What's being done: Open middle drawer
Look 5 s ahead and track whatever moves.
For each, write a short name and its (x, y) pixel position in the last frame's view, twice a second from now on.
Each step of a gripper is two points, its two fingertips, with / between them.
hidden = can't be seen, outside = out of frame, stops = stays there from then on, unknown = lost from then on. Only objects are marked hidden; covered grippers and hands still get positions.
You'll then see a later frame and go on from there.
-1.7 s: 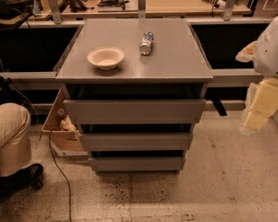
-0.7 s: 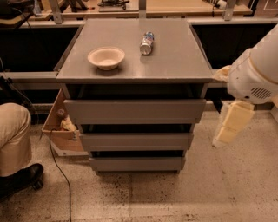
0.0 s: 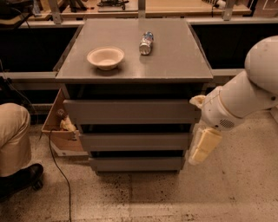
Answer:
robot gripper: (190, 101)/(192, 163) (183, 109)/(183, 169) (175, 119)/(174, 176) (167, 129)/(163, 182) (159, 137)/(154, 185) (154, 141)/(148, 186) (154, 141)/(147, 185) (159, 139)/(149, 178) (161, 133)/(150, 169) (162, 128)/(150, 163) (163, 126)/(151, 160)

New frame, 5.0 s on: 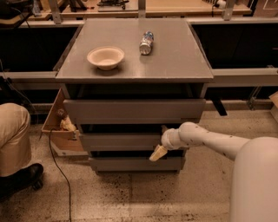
grey drawer: (136, 139) (136, 139) (136, 141) (136, 145) (136, 146) (136, 147) (136, 149) (136, 150) (136, 152) (136, 155) (136, 159)
robot gripper: (163, 126)/(151, 160) (160, 129)/(150, 154) (156, 134)/(150, 148) (153, 141)/(149, 151) (153, 142)/(148, 163) (153, 143)/(146, 174) (152, 147)/(144, 173) (150, 151)/(145, 178) (148, 156)/(144, 180) (147, 161)/(144, 181) (146, 167)/(145, 181)

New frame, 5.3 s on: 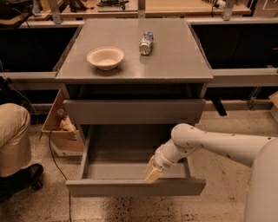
grey drawer: (136, 162) (136, 162) (136, 162) (136, 162) (136, 162) (136, 162) (136, 162) (136, 163) (136, 166) (136, 169) (136, 171)
robot gripper: (146, 171)/(146, 181) (152, 161)/(152, 182) (158, 158)/(157, 176) (161, 163)/(161, 168) (162, 164)/(162, 167) (156, 168)/(157, 171) (149, 170)/(150, 174) (145, 175)/(146, 178) (142, 181)/(143, 184) (138, 186)/(140, 189) (136, 190)/(137, 193)

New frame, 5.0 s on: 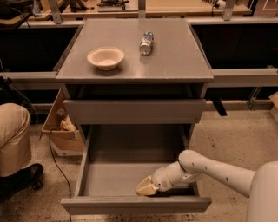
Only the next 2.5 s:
robot gripper: (136, 190)/(137, 193) (136, 193)/(138, 197) (136, 194)/(139, 198) (143, 188)/(145, 192) (154, 180)/(156, 184) (170, 166)/(172, 170)

